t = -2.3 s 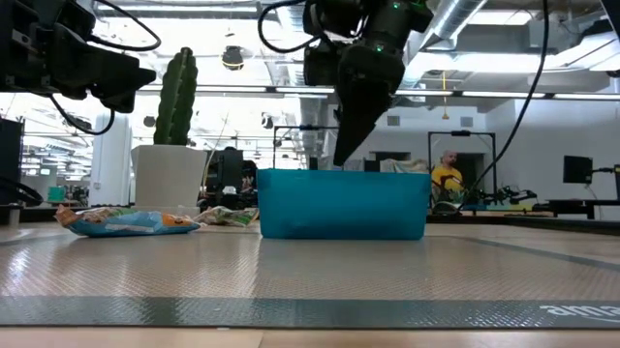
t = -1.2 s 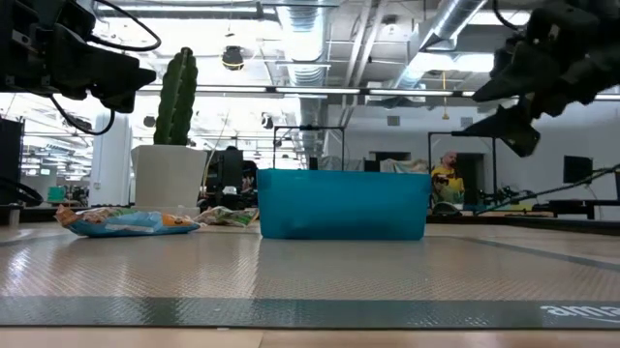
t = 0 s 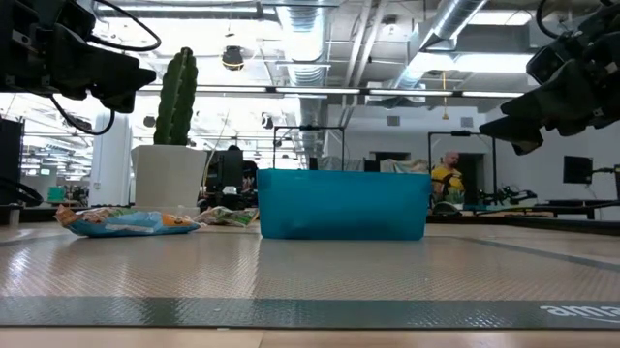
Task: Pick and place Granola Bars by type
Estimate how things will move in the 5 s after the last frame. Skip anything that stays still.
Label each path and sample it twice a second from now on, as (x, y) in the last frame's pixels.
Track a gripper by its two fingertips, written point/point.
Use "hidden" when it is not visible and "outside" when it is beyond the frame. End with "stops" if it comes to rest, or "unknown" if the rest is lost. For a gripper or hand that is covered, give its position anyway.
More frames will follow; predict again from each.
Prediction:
orange and green granola bar: (227, 217) (227, 217) (227, 217) (227, 217) (227, 217) (227, 217) (225, 216) (223, 216) (222, 199) (224, 167) (265, 65)
robot's left gripper: (153, 75)/(139, 67) (153, 75)/(139, 67) (151, 79)/(141, 56) (166, 70)/(163, 53) (226, 116)/(230, 105) (236, 164)/(232, 169) (232, 192)/(220, 202) (243, 208)/(233, 217) (234, 219)/(228, 223) (238, 175)/(238, 175) (280, 46)/(280, 44)

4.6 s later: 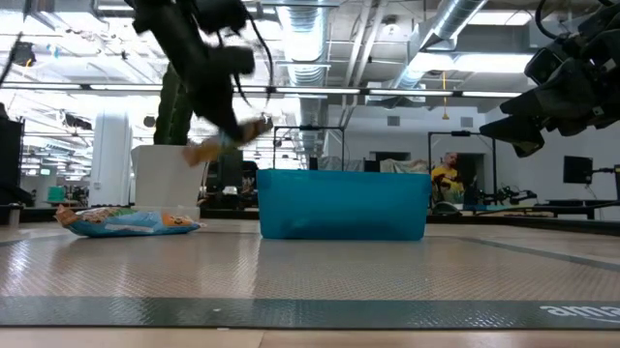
orange and green granola bar: (228, 141) (279, 38) (311, 99) (337, 141) hidden hidden hidden hidden hidden hidden hidden
blue granola bar: (127, 222) (127, 222) (127, 222) (127, 222) (127, 222) (127, 222) (127, 222) (127, 222) (127, 222) (128, 219) (196, 166)
robot's left gripper: (240, 144)/(240, 144) (294, 29)/(294, 26) (326, 94)/(326, 92) (352, 141)/(352, 140) (347, 146)/(351, 141) (284, 127)/(291, 118) (183, 162)/(196, 155) (128, 188)/(140, 183) (135, 227)/(147, 224) (144, 230)/(149, 229) (187, 181)/(190, 180)

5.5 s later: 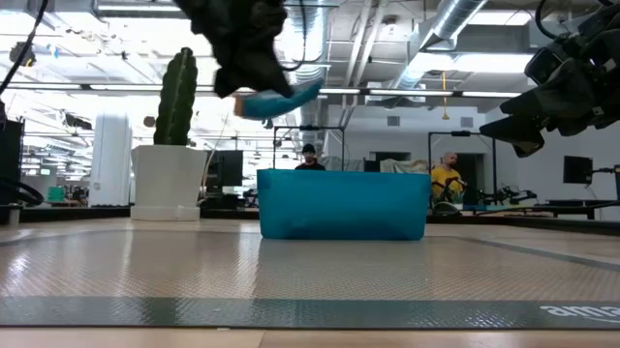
blue granola bar: (279, 102) (310, 137) (334, 166) hidden hidden hidden hidden hidden hidden hidden hidden
robot's left gripper: (287, 99)/(288, 98) (355, 125)/(356, 123) (340, 158)/(342, 154) (316, 157)/(319, 147) (196, 164)/(190, 152) (134, 145)/(119, 133) (137, 116)/(123, 104) (160, 92)/(152, 82) (165, 84)/(157, 75) stops

